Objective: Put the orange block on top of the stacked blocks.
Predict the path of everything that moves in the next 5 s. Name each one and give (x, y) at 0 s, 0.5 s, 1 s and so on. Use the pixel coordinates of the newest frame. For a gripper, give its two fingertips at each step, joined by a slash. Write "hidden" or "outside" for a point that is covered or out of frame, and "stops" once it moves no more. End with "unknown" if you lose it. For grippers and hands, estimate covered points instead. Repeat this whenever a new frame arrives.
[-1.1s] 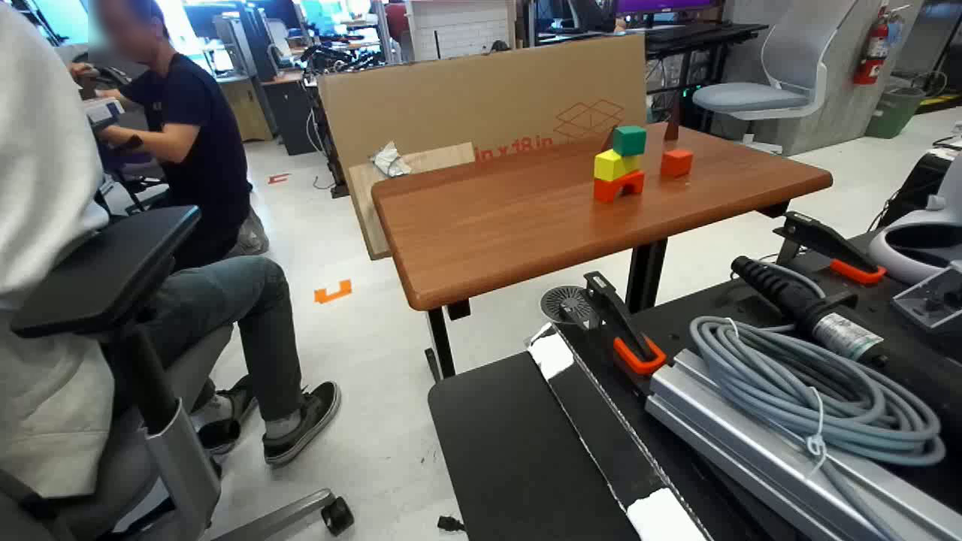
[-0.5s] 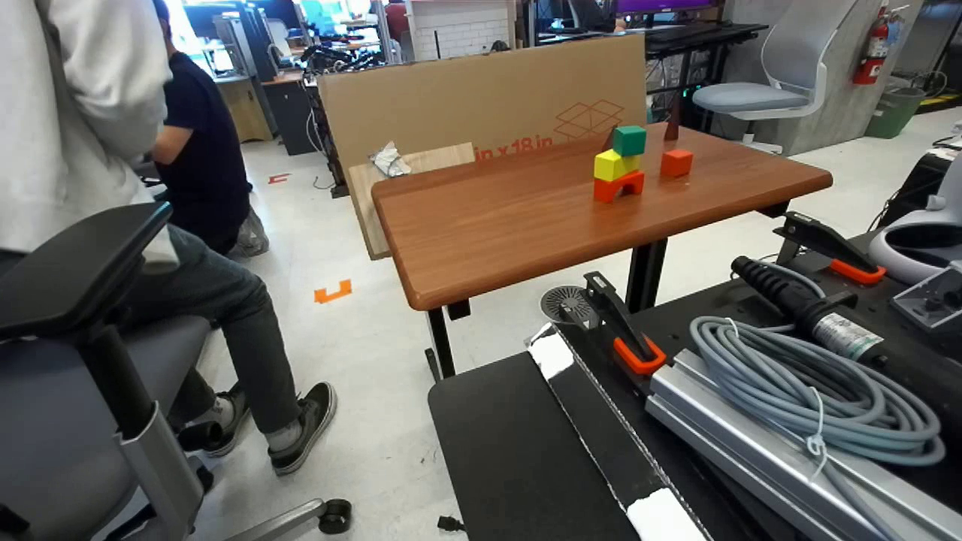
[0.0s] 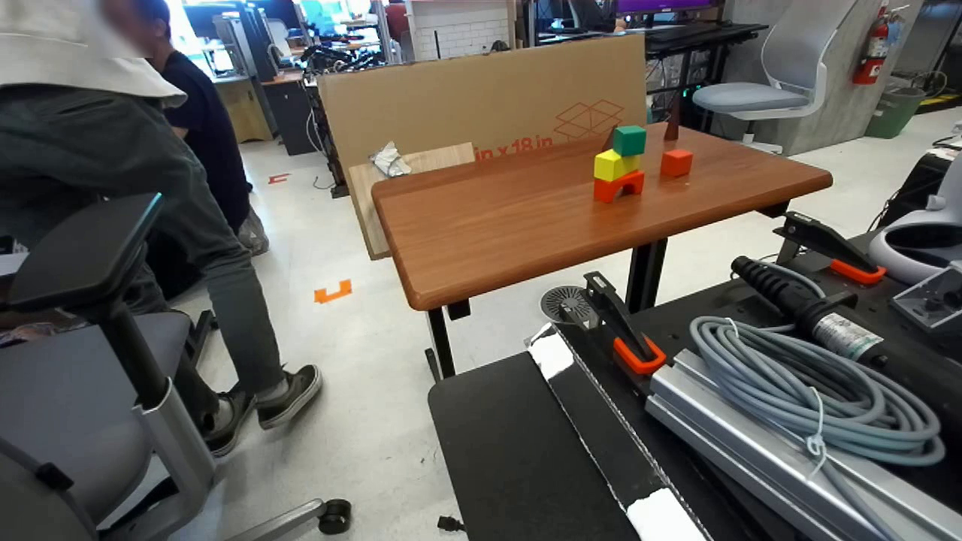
orange block: (676, 162) (676, 162) (676, 162) (676, 162) (676, 162) (678, 159) (678, 140) (664, 93) (651, 78) (646, 85) (642, 98)
gripper: outside outside (721, 70)/(677, 79) (715, 115)/(673, 125) (707, 150)/(666, 160) (698, 162)/(679, 168) (694, 147)/(680, 151) (678, 96)/(663, 100) (665, 79)/(651, 84) (660, 87)/(648, 91) (657, 99)/(646, 103)

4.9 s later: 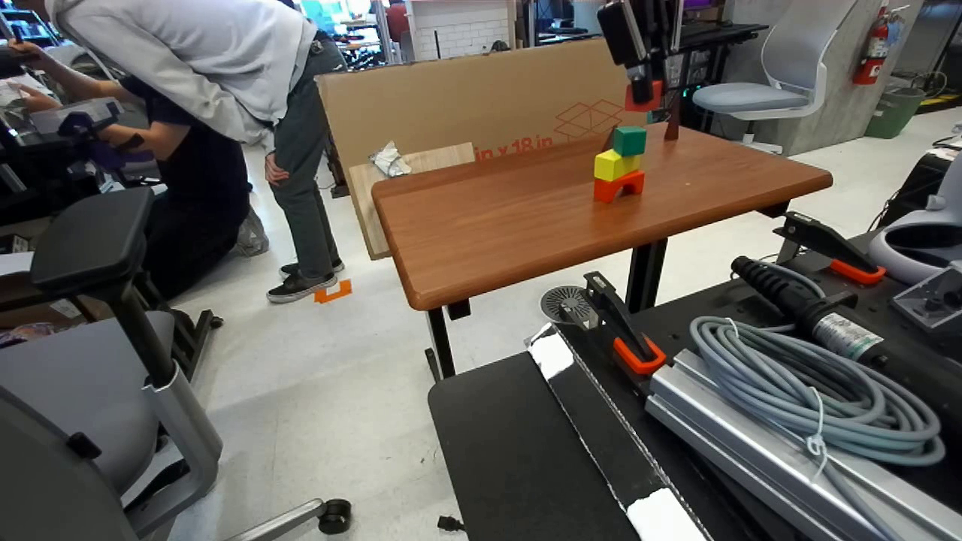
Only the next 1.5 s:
orange block: (643, 96) (636, 107) (628, 117) (628, 116)
gripper: (658, 98)/(646, 102) (652, 105)/(641, 110) (645, 107)/(633, 113) (648, 95)/(620, 109)

